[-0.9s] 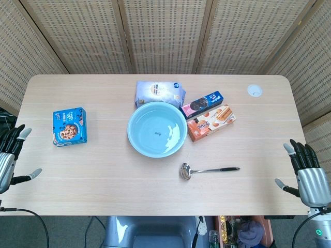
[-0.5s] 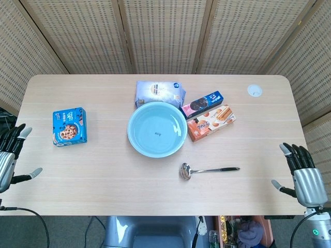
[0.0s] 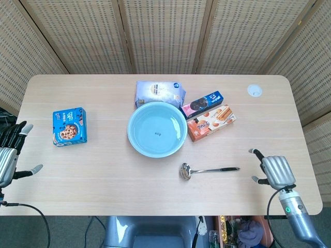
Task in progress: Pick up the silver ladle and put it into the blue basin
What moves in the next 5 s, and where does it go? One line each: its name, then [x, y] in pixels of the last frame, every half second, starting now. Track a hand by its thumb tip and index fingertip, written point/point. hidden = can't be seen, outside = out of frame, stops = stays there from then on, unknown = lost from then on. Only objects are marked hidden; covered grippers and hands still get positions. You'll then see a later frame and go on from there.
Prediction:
silver ladle with black handle: [208, 171] [208, 171] [208, 171] [208, 171] [208, 170] [208, 170] [208, 172] [208, 172] [203, 156] [188, 131] [178, 120]
left robot hand: [42, 165]/[33, 125] [42, 161]/[33, 121] [43, 160]/[34, 120] [44, 160]/[34, 120] [44, 160]/[34, 120] [45, 160]/[35, 120] [45, 161]/[36, 121] [46, 161]/[37, 121] [46, 161]/[38, 121] [46, 160]/[38, 121] [44, 159]/[35, 120]
right robot hand: [252, 177]/[249, 151] [227, 173]/[224, 161] [224, 173]/[221, 163] [224, 173]/[222, 165] [224, 172]/[222, 165] [224, 171]/[222, 166] [224, 171]/[223, 168] [224, 170]/[224, 166] [221, 151]/[220, 147] [204, 127]/[202, 121] [190, 116]/[188, 109]

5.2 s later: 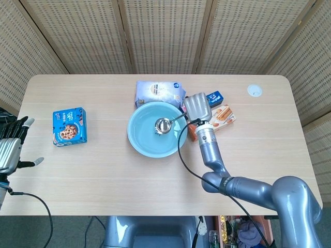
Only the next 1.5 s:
silver ladle with black handle: [176, 119] [177, 116] [175, 123] [172, 125]
right robot hand: [187, 115]/[185, 108] [186, 113]/[183, 106] [180, 122]/[176, 114] [183, 121]/[180, 114]

